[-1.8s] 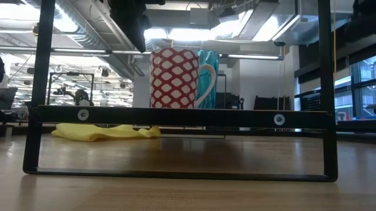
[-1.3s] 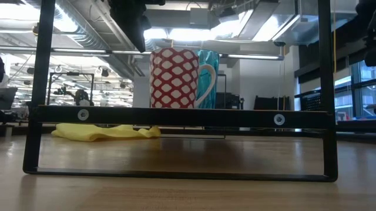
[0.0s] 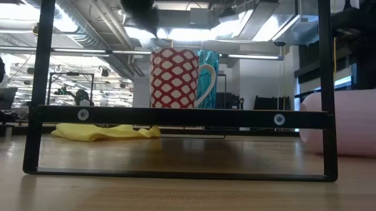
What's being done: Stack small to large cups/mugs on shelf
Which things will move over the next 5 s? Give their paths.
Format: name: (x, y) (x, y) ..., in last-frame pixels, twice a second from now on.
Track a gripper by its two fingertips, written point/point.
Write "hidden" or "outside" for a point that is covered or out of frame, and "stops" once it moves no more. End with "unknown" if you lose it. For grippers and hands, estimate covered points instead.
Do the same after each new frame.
large pink mug: (344, 123) (344, 123) (344, 123) (344, 123) (344, 123) (344, 123) (343, 123) (338, 122) (331, 121) (321, 118) (321, 114)
robot's left gripper: (159, 40)/(158, 38) (214, 6)/(214, 3) (255, 25)/(255, 22) (289, 51)/(290, 49) (288, 89)/(289, 88) (292, 86)/(293, 85) (295, 84)/(296, 83) (288, 92)/(289, 90) stops
robot's right gripper: (358, 96)/(360, 97) (342, 86)/(345, 88) (303, 27)/(305, 29) outside outside outside outside outside (375, 113)/outside (337, 102)/(338, 102) (311, 84)/(312, 84)

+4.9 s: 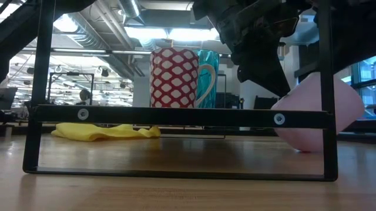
large pink mug: (318, 113) (332, 117) (334, 118) (334, 118) (334, 118) (335, 118) (337, 118) (339, 117) (338, 105) (317, 48) (264, 27)
robot's left gripper: (286, 93)/(287, 92) (285, 94)/(286, 92) (288, 82)/(289, 81) (251, 54)/(252, 53) outside outside outside outside outside outside outside
robot's right gripper: (316, 84)/(316, 84) (288, 82)/(289, 82) (295, 62)/(298, 64) (347, 61)/(357, 67) (360, 73)/(372, 77) (355, 95)/(370, 100) (352, 98)/(359, 100) (355, 101)/(361, 103) (352, 109)/(360, 111) (327, 67)/(328, 67) (288, 25)/(289, 25)

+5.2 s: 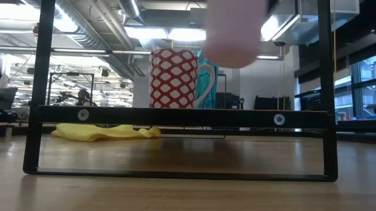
large pink mug: (234, 28) (207, 35) (180, 41) (176, 48) (176, 55) (172, 53) (165, 53) (162, 55) stops
robot's right gripper: (259, 31)/(260, 32) (231, 33)/(233, 33) (220, 46)/(222, 46) (223, 55)/(229, 56) (205, 51)/(220, 56) (212, 54)/(219, 56) (198, 49)/(209, 53) (197, 21)/(208, 26) (211, 35)/(211, 36) (203, 41)/(203, 41) (192, 56)/(192, 56)

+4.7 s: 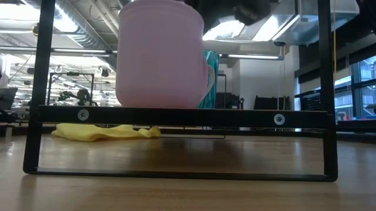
robot's left gripper: outside outside outside outside outside (131, 43)/(132, 41) (148, 64)/(148, 62) (153, 76)/(153, 74) (151, 70)/(151, 68) (156, 67)/(156, 65) (159, 62)/(159, 60)
robot's right gripper: (198, 46)/(198, 46) (193, 62)/(193, 62) (201, 68)/(201, 68) (199, 69)/(199, 70) (184, 6)/(184, 6) outside outside outside outside (225, 33)/(226, 33) (271, 35)/(271, 35)

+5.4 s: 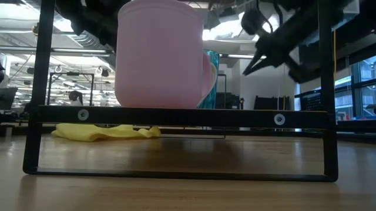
robot's left gripper: (158, 61)/(159, 59) (160, 73)/(161, 71) (160, 74)/(161, 72) (159, 75)/(160, 73) (147, 42)/(147, 39) outside outside outside (96, 45)/(95, 41) (72, 52)/(69, 48) (76, 54)/(74, 50)
robot's right gripper: (244, 74)/(244, 74) (230, 88)/(230, 88) (210, 91)/(210, 91) (199, 92)/(199, 92) (209, 54)/(210, 55) outside outside outside outside (311, 51)/(310, 51) (313, 61)/(312, 61)

